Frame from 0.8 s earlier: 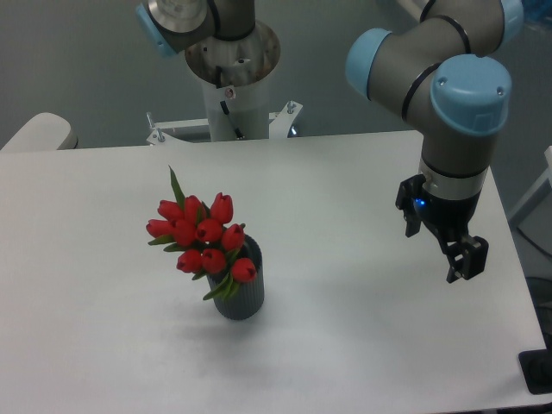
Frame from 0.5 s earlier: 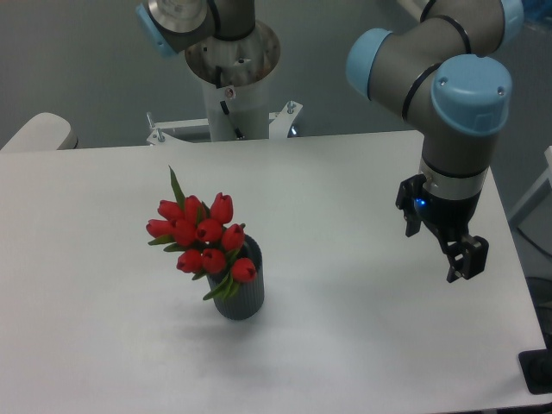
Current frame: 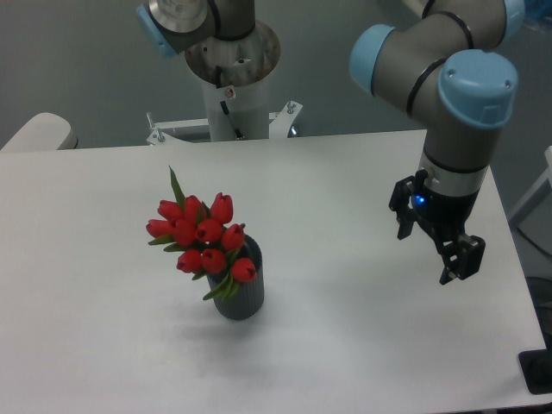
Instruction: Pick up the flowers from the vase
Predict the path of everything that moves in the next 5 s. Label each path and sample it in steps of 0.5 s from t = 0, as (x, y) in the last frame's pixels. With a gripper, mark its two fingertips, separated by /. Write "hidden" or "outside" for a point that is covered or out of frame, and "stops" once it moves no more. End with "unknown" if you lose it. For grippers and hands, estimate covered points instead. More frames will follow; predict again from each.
red tulip bouquet: (205, 240) (205, 240) (205, 240) (205, 240) (205, 240) (205, 240) (205, 240) (202, 238) (201, 236) (204, 234) (208, 224)
gripper: (445, 278)/(405, 237) (425, 268)/(377, 234) (377, 260)/(330, 228) (325, 256)/(282, 221) (280, 251)/(240, 215) (247, 259)/(211, 221) (242, 265)/(208, 226) (232, 264)/(205, 232) (223, 259)/(210, 244) (227, 259)/(215, 245) (228, 245)/(212, 231)

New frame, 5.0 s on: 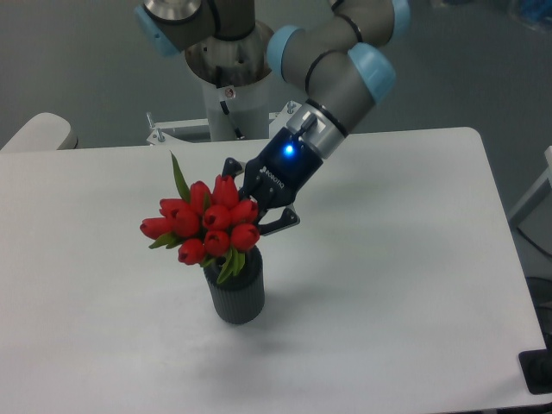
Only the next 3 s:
red tulip bouquet: (208, 224) (220, 213) (253, 204) (286, 195) (341, 213) (412, 254) (445, 275)
gripper: (228, 245)/(212, 231) (240, 237)/(222, 222) (258, 228)/(237, 213) (284, 217)/(262, 202) (361, 248)/(338, 234) (418, 293)/(395, 281) (447, 295)/(424, 283)

